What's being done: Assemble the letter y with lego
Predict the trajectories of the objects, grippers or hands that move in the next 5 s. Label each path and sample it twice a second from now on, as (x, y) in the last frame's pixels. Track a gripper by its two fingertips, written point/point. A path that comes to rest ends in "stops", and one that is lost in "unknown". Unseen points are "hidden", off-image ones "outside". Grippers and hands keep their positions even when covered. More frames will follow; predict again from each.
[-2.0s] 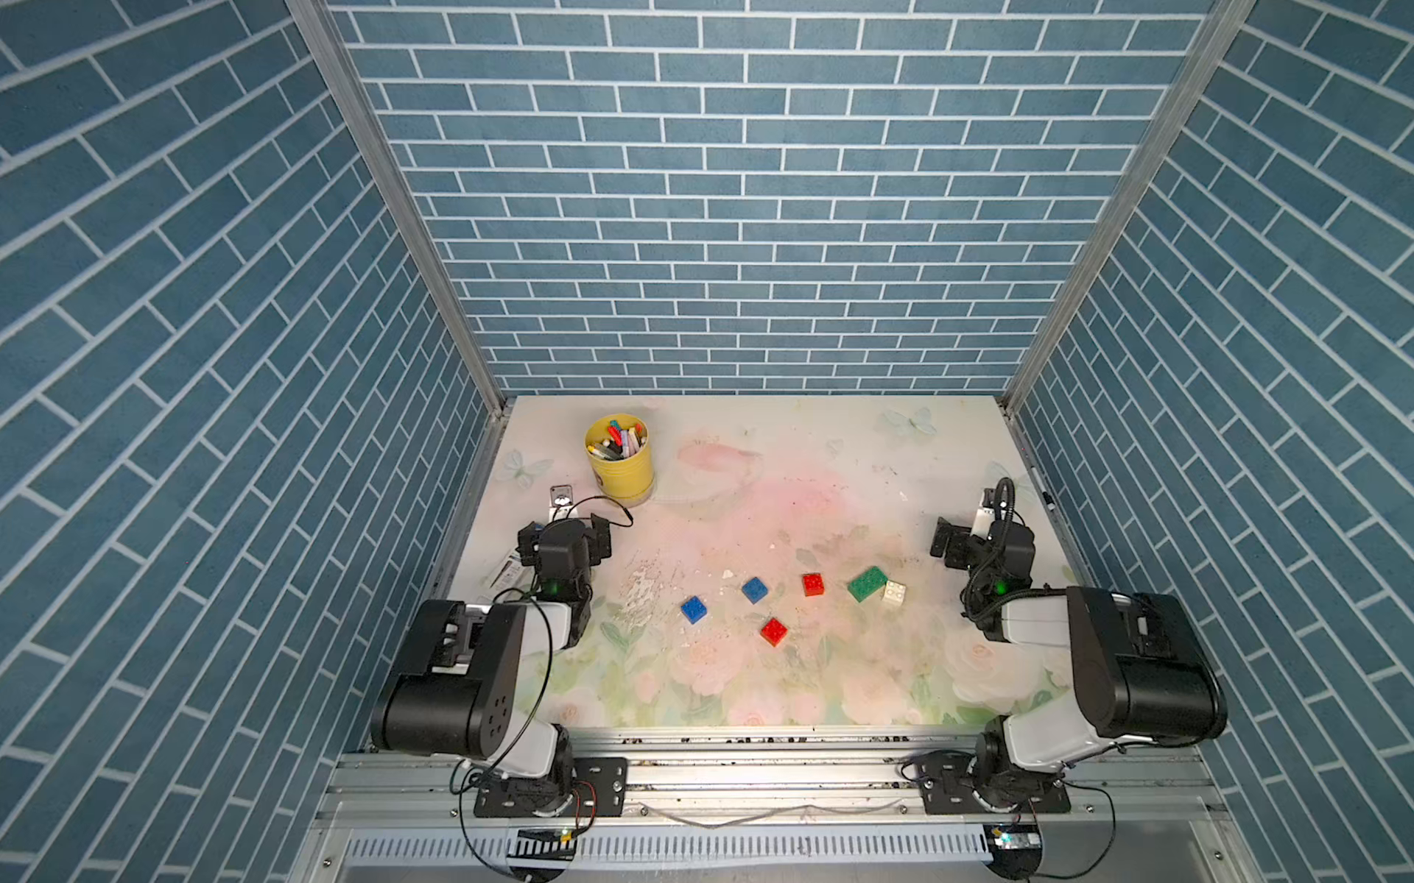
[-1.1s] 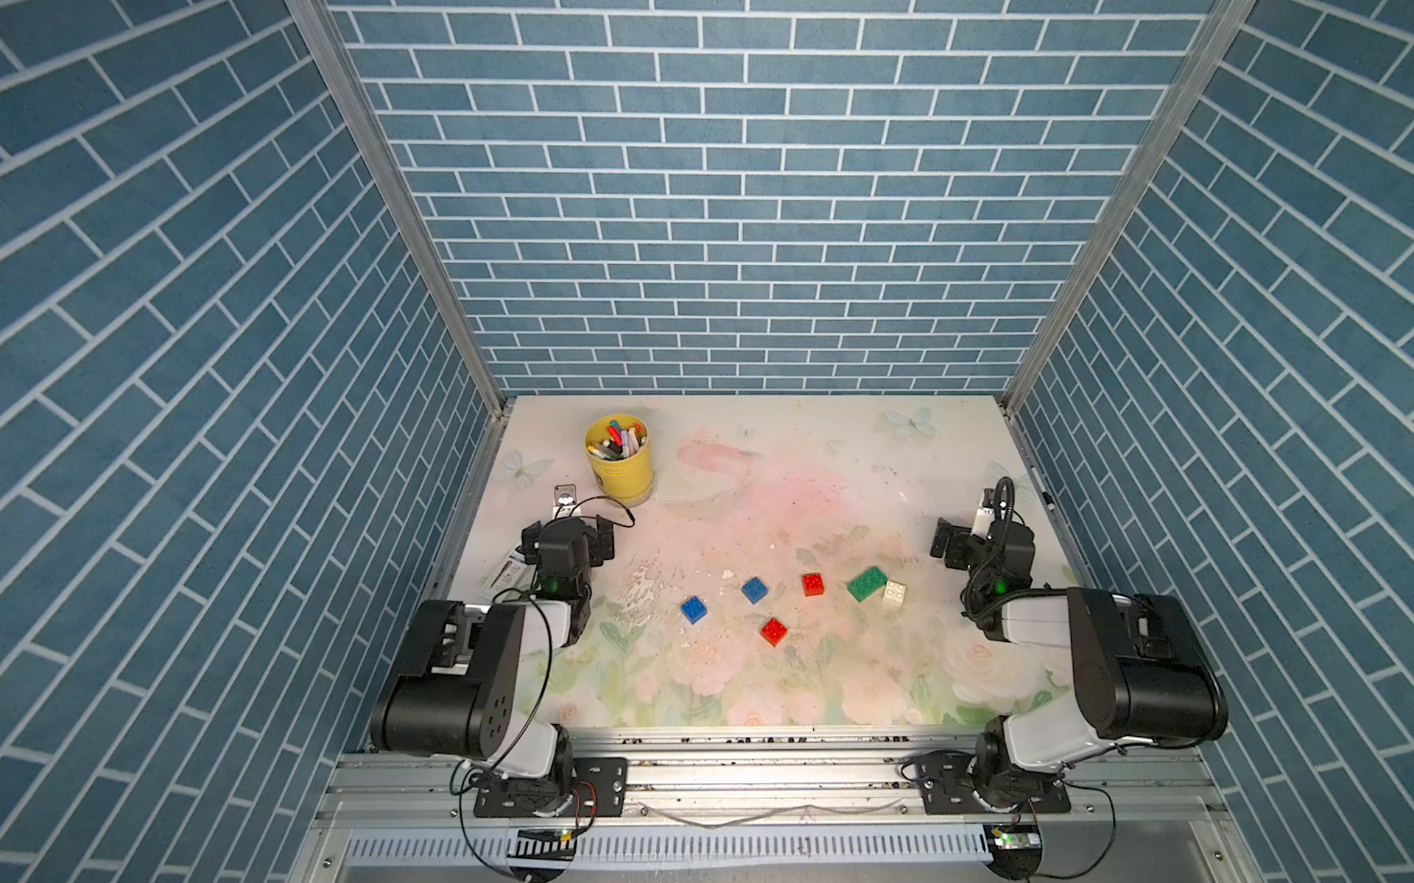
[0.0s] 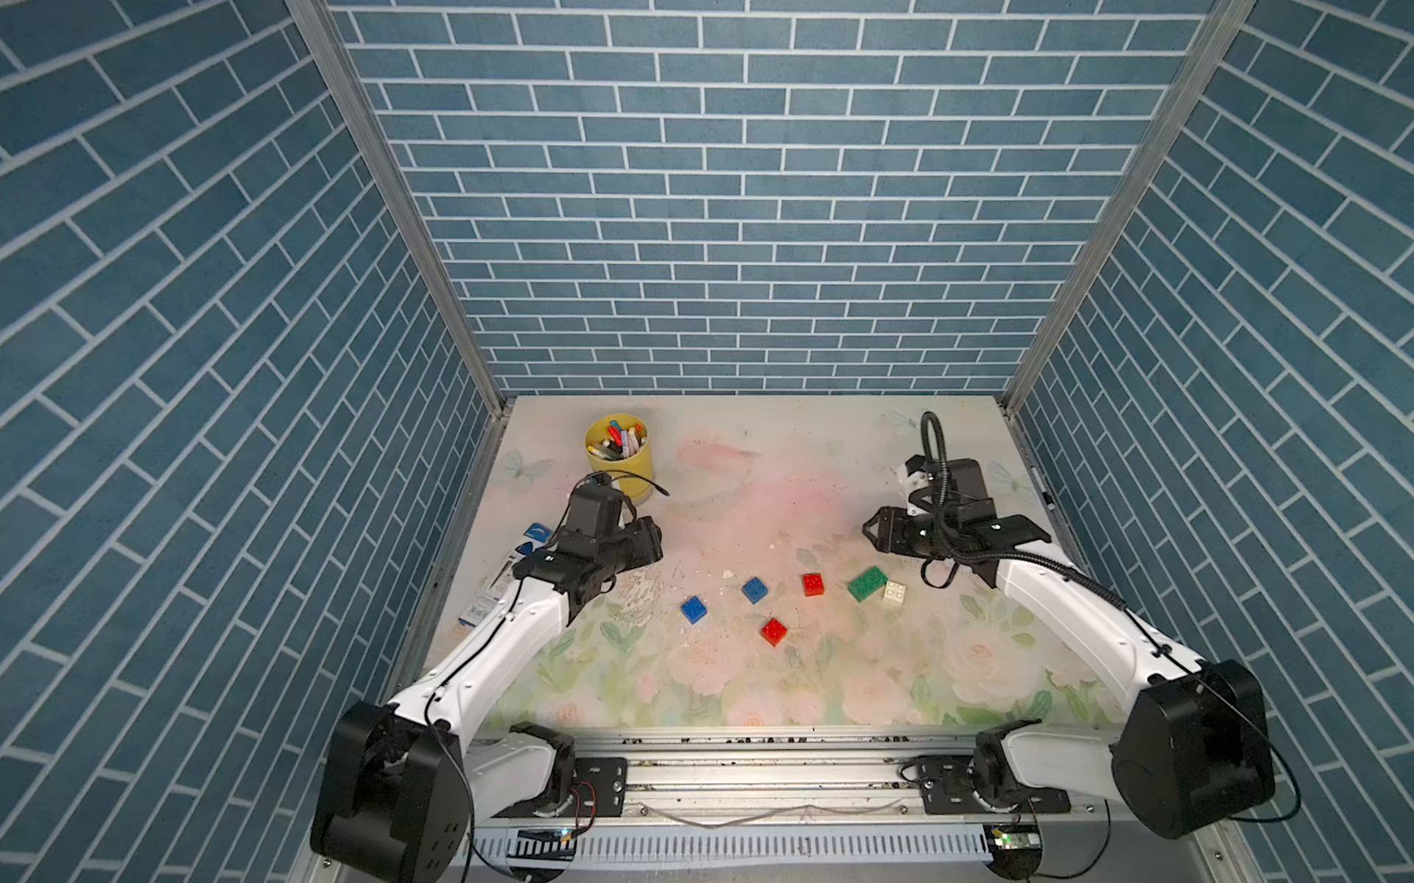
blue square lego brick: (753, 589) (753, 589) (753, 589) hidden hidden (775, 570) stops
robot's left gripper: (624, 542)/(659, 532) (627, 598)/(662, 584) (627, 600)/(664, 585) (627, 601)/(664, 586) (632, 605)/(669, 590) (650, 602)/(689, 592) (671, 594)/(711, 589) (672, 597)/(712, 593) (674, 599)/(713, 595) (687, 594)/(726, 589) (690, 595)/(729, 590)
robot's right gripper: (864, 528)/(889, 533) (786, 572)/(813, 564) (744, 593)/(769, 579) (747, 594)/(762, 585) (762, 579)/(777, 571) (775, 568)/(801, 558) (799, 581)/(826, 574) (803, 584)/(821, 579) (804, 581)/(818, 577) (784, 569)/(798, 563) (780, 573)/(793, 567)

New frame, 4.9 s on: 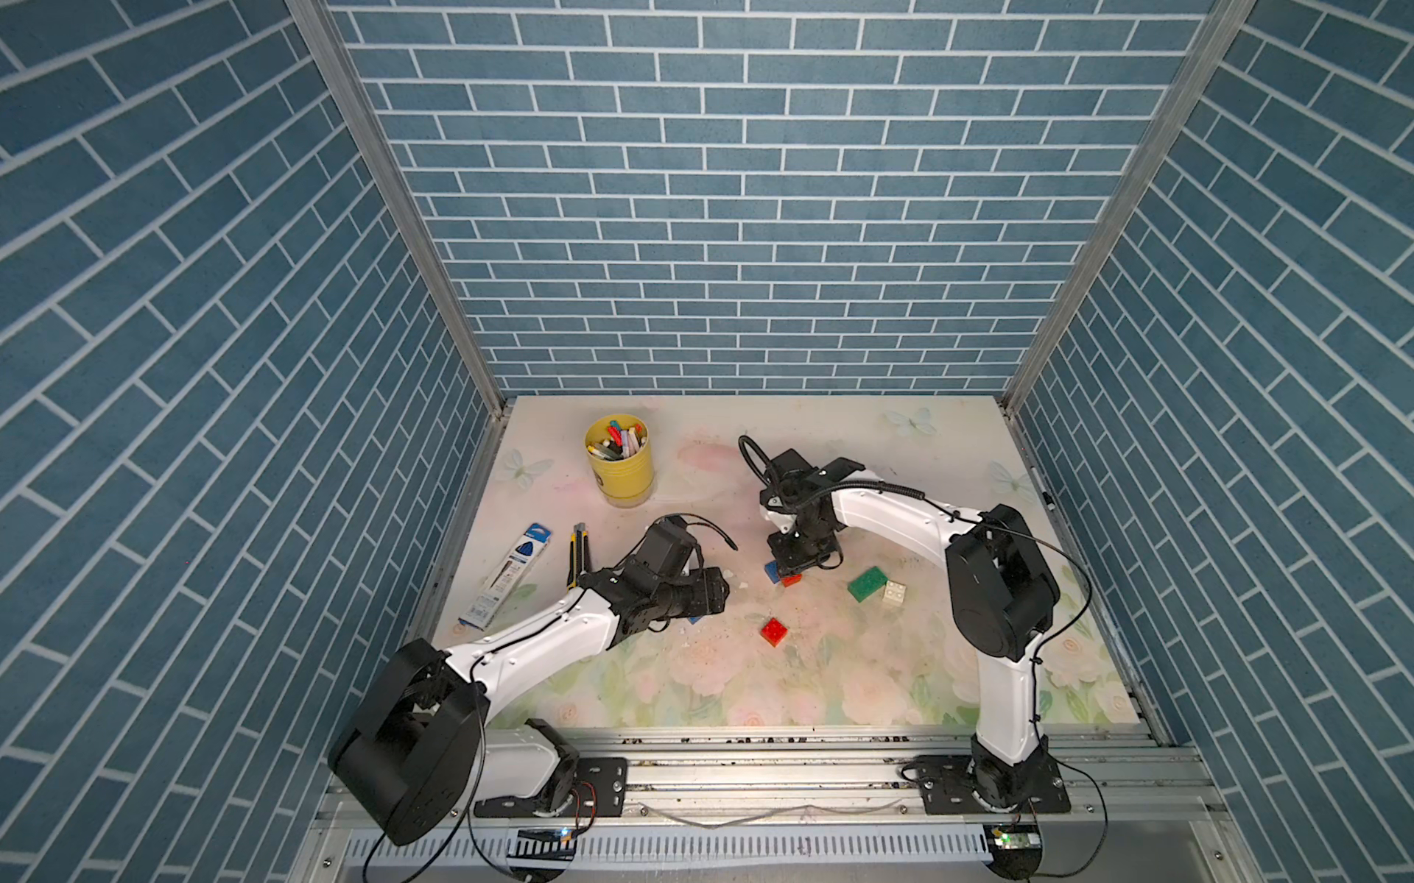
blue square lego brick: (775, 570) (775, 570) (778, 572) hidden hidden hidden hidden hidden hidden (800, 547) (800, 547)
red square lego brick: (789, 576) (787, 574) (784, 576) (782, 576) (782, 578) (784, 576) (798, 557) stops
green long lego brick: (868, 583) (868, 583) (868, 583) (868, 583) (868, 583) (868, 583) (868, 583) (865, 585) (857, 592) (849, 598) (837, 606)
robot's right gripper: (780, 574)/(794, 568) (778, 573)/(791, 566) (777, 575)/(790, 567) (774, 576)/(788, 570) (776, 577)/(790, 572) (776, 575)/(790, 570) (790, 552)/(815, 545) (820, 553)/(850, 547) (886, 560)/(907, 559) (876, 571)/(895, 570) (848, 601)/(866, 598)

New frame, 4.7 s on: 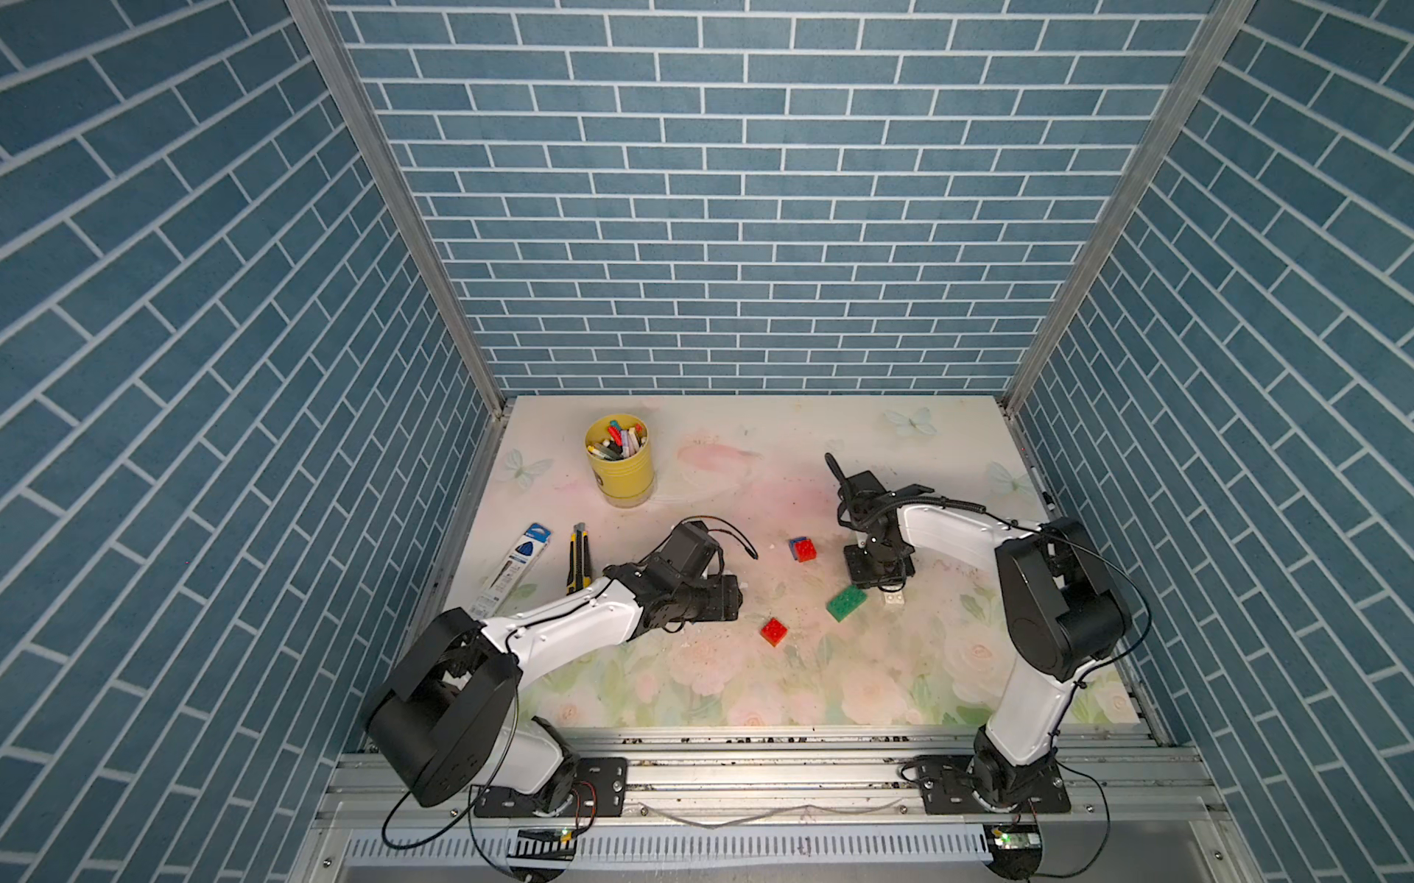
green long lego brick: (846, 600) (831, 610) (815, 620) stops
white square lego brick: (893, 594) hidden hidden hidden (893, 594) (888, 595) (861, 605) (848, 607) (840, 611) stops
robot's left gripper: (702, 601)/(741, 600) (702, 601)/(741, 600) (704, 600)/(743, 599) (721, 597)/(760, 599) (735, 601)/(773, 607) (734, 603)/(772, 609) (734, 610)/(773, 615) (735, 614)/(773, 619) stops
robot's right gripper: (860, 585)/(878, 583) (851, 611)/(873, 608) (841, 625)/(865, 620) (874, 589)/(906, 589) (880, 596)/(908, 597) (884, 597)/(900, 598) (852, 607)/(868, 605) (835, 603)/(851, 600) (828, 611)/(844, 609) stops

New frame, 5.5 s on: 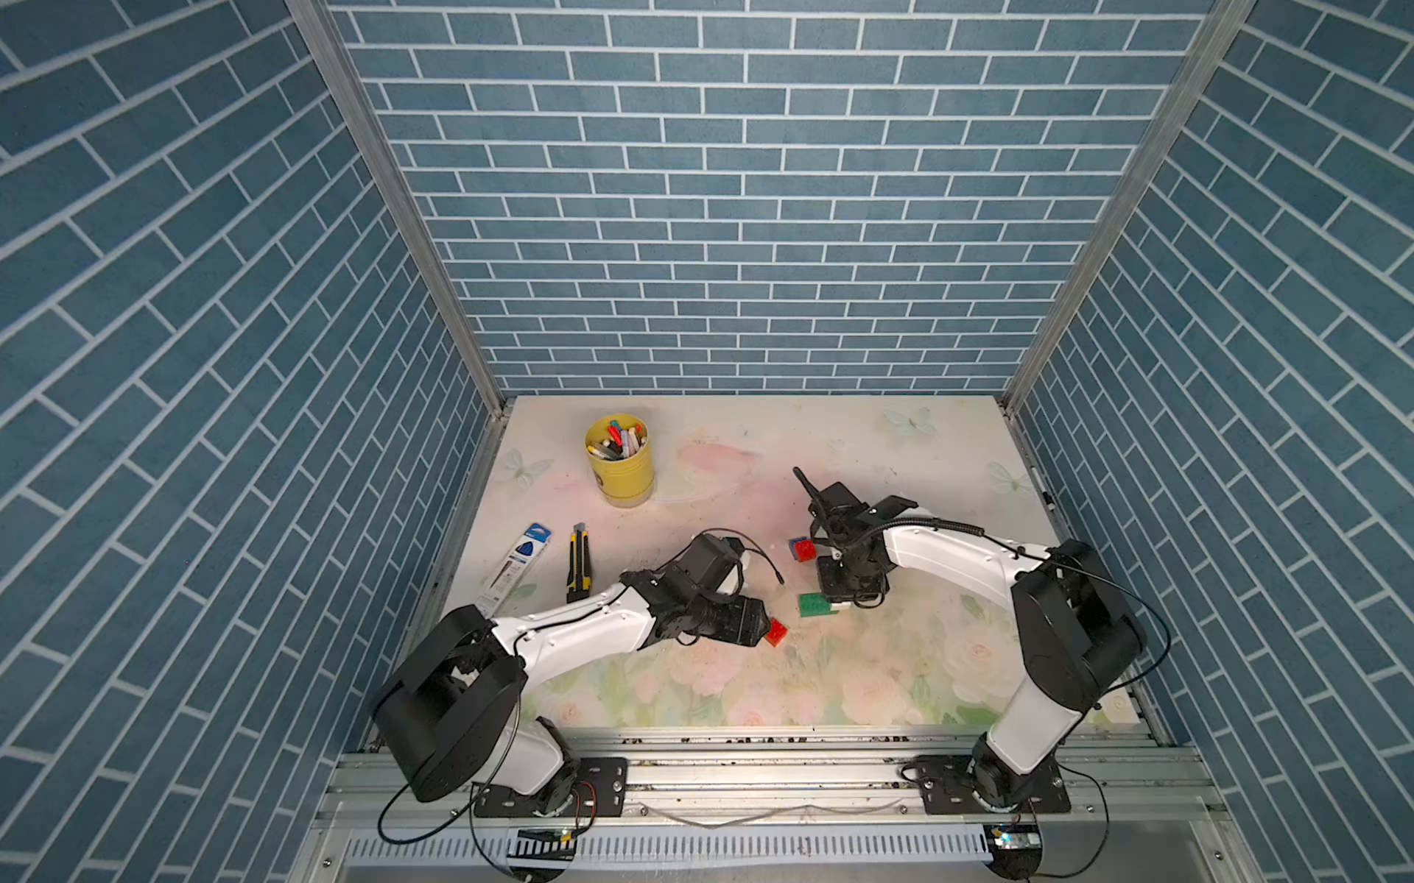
red square lego brick: (773, 631) (773, 631) (773, 631) hidden hidden hidden hidden hidden (781, 589) stops
robot's left gripper: (732, 621)/(769, 628) (733, 618)/(771, 625) (745, 620)/(781, 631) (756, 621)/(787, 637) (765, 629)/(782, 638) (766, 613)/(783, 620) (776, 579)/(794, 582) (774, 590)/(792, 591) stops
robot's right gripper: (830, 598)/(847, 596) (813, 583)/(840, 584) (821, 583)/(848, 585) (860, 596)/(887, 600) stops

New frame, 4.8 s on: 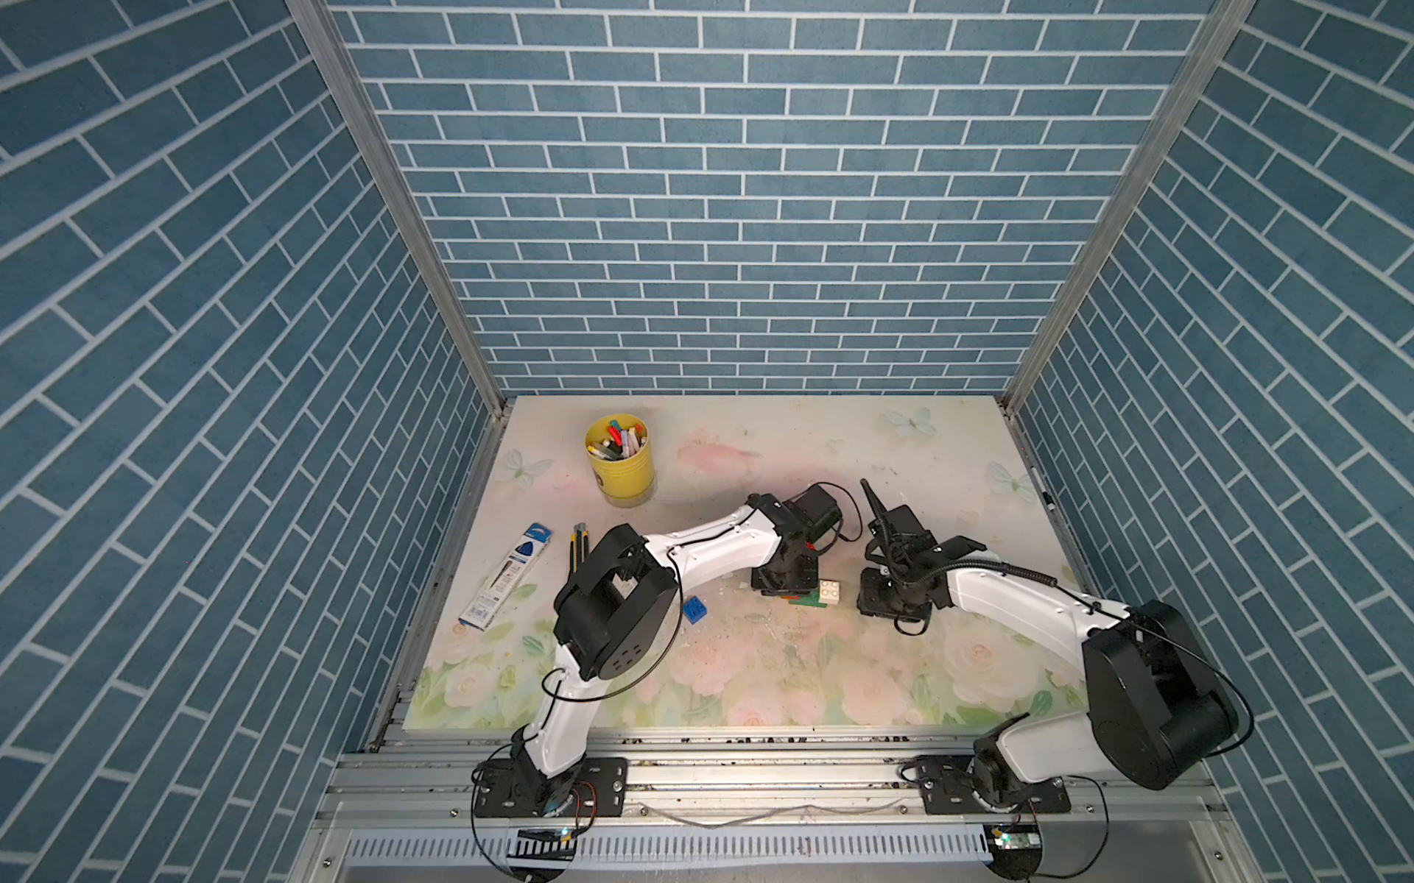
blue square lego brick: (694, 609) (694, 609) (694, 609) (694, 609) (694, 609) (694, 609) hidden hidden hidden (725, 596) (725, 596)
robot's left gripper: (782, 591)/(800, 592) (783, 592)/(801, 593) (783, 591)/(800, 593) (774, 592)/(800, 597) (766, 581)/(798, 588) (681, 593)/(722, 596) (676, 607)/(709, 605) (693, 608)/(716, 605) (714, 600)/(742, 596) (705, 592)/(740, 589) (690, 597)/(726, 595)
robot's right gripper: (860, 604)/(885, 608) (871, 601)/(897, 606) (873, 600)/(899, 605) (872, 600)/(898, 605) (866, 597)/(893, 603) (836, 580)/(867, 581) (832, 583)/(861, 583) (833, 584)/(861, 584) (831, 582)/(861, 582) (811, 581)/(845, 579) (789, 578)/(819, 574)

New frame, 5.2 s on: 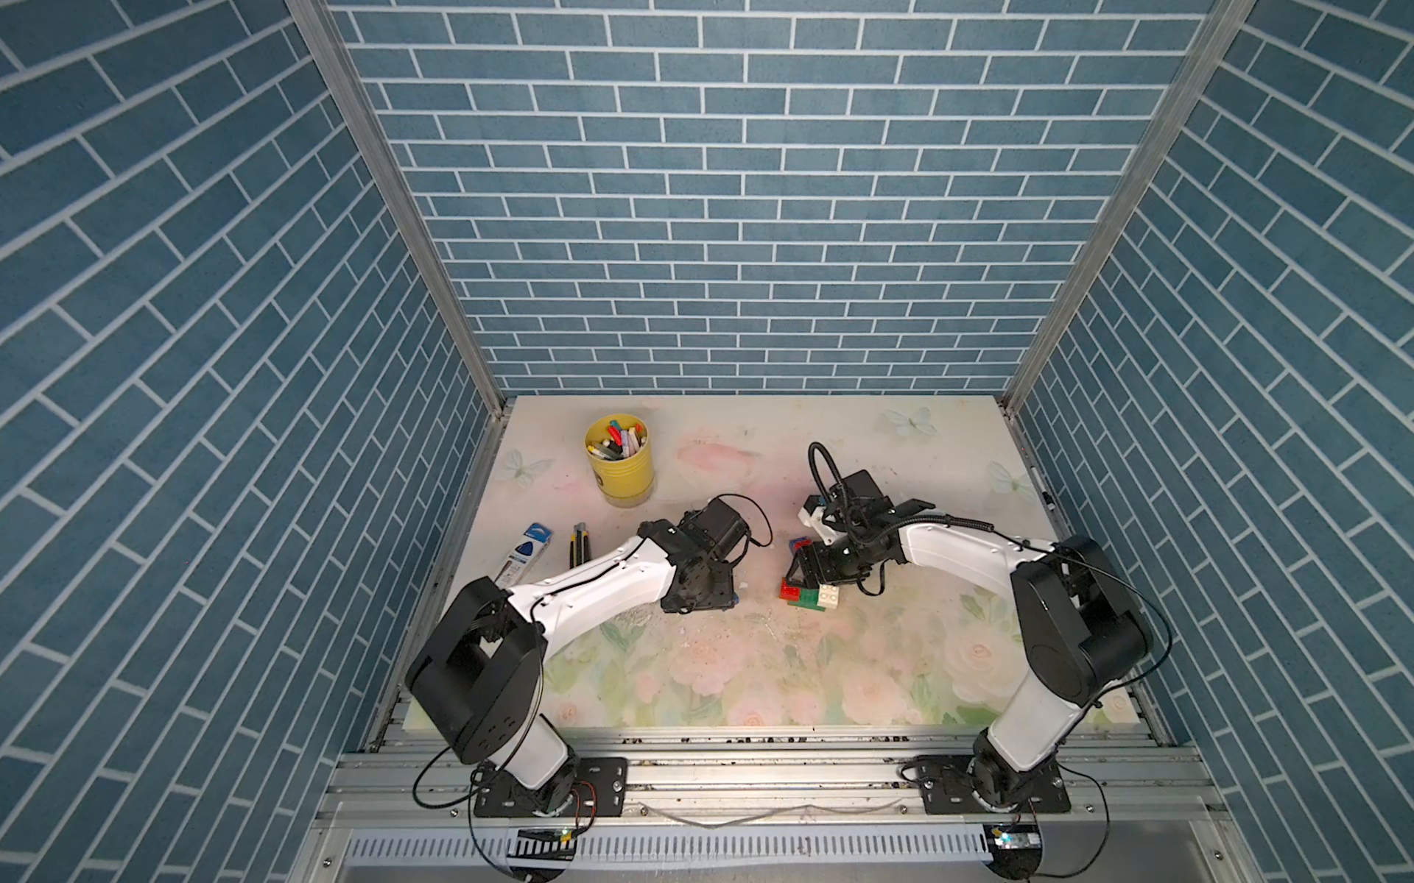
green long lego brick: (809, 596) (804, 609) (804, 611) (803, 614) (795, 610) (778, 594) hidden hidden hidden hidden hidden
white square lego brick: (828, 596) (822, 616) (820, 620) (814, 624) (804, 619) (780, 601) (751, 594) (739, 597) stops
robot's left gripper: (687, 598)/(723, 595) (682, 602)/(718, 599) (678, 603)/(714, 600) (680, 609)/(716, 606) (675, 614)/(709, 609) (656, 621)/(688, 609) (653, 629)/(684, 615) (652, 632)/(682, 617) stops
robot's right gripper: (787, 582)/(816, 578) (778, 607)/(805, 600) (789, 618)/(814, 606) (788, 625)/(807, 613) (785, 616)/(798, 608) (757, 594)/(771, 585) (728, 590)/(743, 582) (719, 592)/(734, 583) stops

